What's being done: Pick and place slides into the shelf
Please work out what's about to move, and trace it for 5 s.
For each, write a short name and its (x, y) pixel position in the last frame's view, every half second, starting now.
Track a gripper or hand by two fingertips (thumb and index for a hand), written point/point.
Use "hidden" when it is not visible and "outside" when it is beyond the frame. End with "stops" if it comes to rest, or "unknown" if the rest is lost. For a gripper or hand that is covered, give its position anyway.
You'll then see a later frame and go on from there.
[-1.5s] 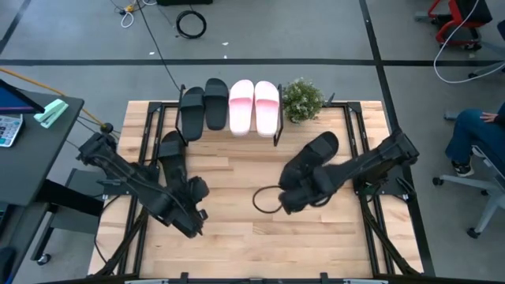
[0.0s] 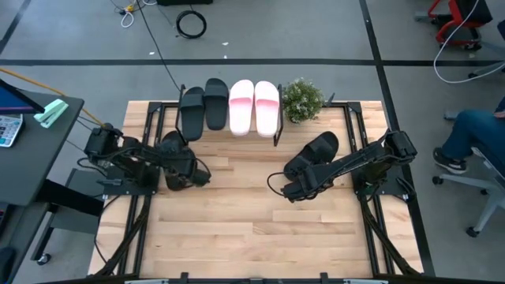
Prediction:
black slide sandal: (174, 160) (183, 170) (193, 180) (202, 190) (241, 180) (253, 167) (259, 171) (260, 172) (260, 172) (259, 172) (255, 172)
human hand on the right: (497, 113)/(494, 115) (489, 124)/(486, 128) (481, 135)/(477, 140) (473, 146)/(469, 152) (479, 178)/(473, 183) (493, 205)/(489, 207) outside outside outside outside outside
robot's left gripper: (167, 153)/(171, 162) (169, 150)/(173, 158) (170, 156)/(170, 157) (193, 177)/(193, 178) (238, 167)/(238, 168) (251, 152)/(252, 154) (253, 157)/(256, 166) (252, 165)/(255, 173) (238, 167)/(238, 168) (237, 170)/(238, 171) (238, 178)/(238, 179)
robot's right gripper: (310, 163)/(313, 158) (309, 164)/(312, 159) (308, 164)/(312, 159) (308, 164)/(311, 159) (307, 165)/(311, 159) (309, 170)/(313, 164) (288, 186)/(291, 180) (281, 186)/(282, 185) (277, 171)/(277, 171) (273, 167)/(273, 167) (267, 165)/(267, 165)

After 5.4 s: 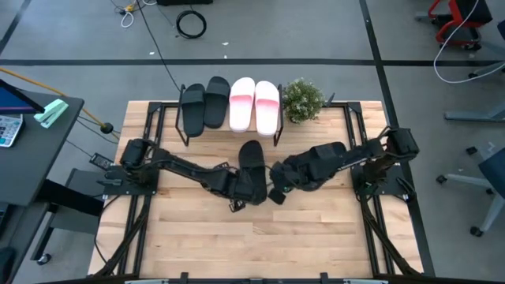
black slide sandal: (253, 172) (253, 172) (249, 163) (240, 150) (238, 147) (238, 147) (238, 147) (238, 134) stops
robot's left gripper: (234, 186)/(234, 186) (263, 204)/(263, 205) (258, 179)/(259, 179) (237, 156)/(237, 156) (236, 178)/(236, 178) (239, 179)/(239, 179) (238, 179)/(238, 179) (236, 163)/(236, 163) (238, 169)/(238, 169) (244, 170)/(245, 173) (244, 169)/(245, 173)
robot's right gripper: (273, 180)/(273, 180) (280, 191)/(280, 191) (293, 174)/(293, 174) (293, 176)/(293, 175) (294, 178)/(294, 178) (293, 180)/(293, 180) (294, 182)/(294, 182) (294, 183)/(294, 183) (294, 195)/(295, 193) (309, 169)/(315, 163) (316, 163)/(321, 157)

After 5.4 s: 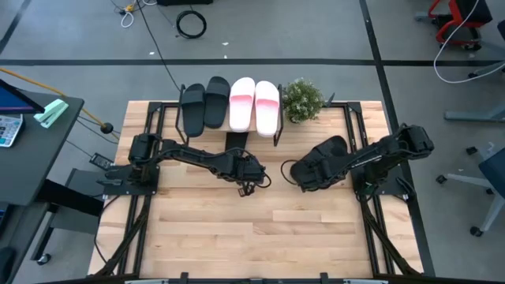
black slide sandal: (320, 159) (320, 159) (320, 159) (316, 162) (299, 179) (281, 196) (268, 176) (261, 160) (263, 158) (262, 153) (259, 152)
robot's left gripper: (244, 169)/(245, 172) (232, 170)/(232, 171) (234, 165)/(235, 167) (234, 164)/(235, 166) (234, 162)/(235, 163) (213, 165)/(214, 166) (211, 160)/(211, 161) (211, 155)/(211, 156) stops
robot's right gripper: (322, 161)/(323, 160) (299, 180)/(300, 180) (317, 167)/(322, 161) (328, 163)/(334, 156) (332, 159)/(333, 158) (286, 184)/(286, 184) (272, 157)/(272, 156) (269, 145)/(269, 144) (271, 143)/(271, 142) (271, 135)/(271, 134) (263, 143)/(266, 139)

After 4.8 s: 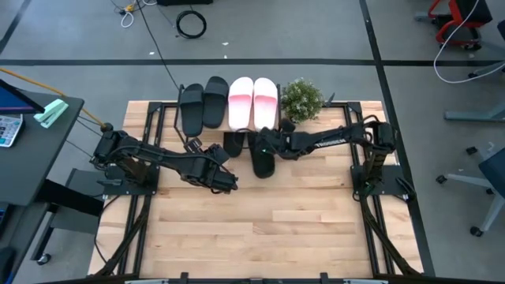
black slide sandal: (260, 148) (256, 157) (256, 159) (256, 159) (258, 140) (259, 136) stops
robot's left gripper: (211, 155)/(211, 155) (211, 157)/(212, 158) (212, 160)/(213, 161) (212, 160)/(213, 161) (212, 158)/(213, 158) (211, 162)/(212, 163) (183, 152)/(184, 154) (203, 181)/(203, 183) (198, 177)/(198, 178) (196, 182)/(196, 183) (197, 182)/(197, 184)
robot's right gripper: (266, 136)/(268, 134) (262, 159)/(265, 155) (259, 190)/(259, 190) (249, 193)/(249, 193) (253, 166)/(253, 166) (263, 178)/(263, 178) (313, 181)/(313, 181) (315, 190)/(315, 189) (324, 183)/(323, 182) (319, 179)/(319, 178) (319, 178)/(318, 177)

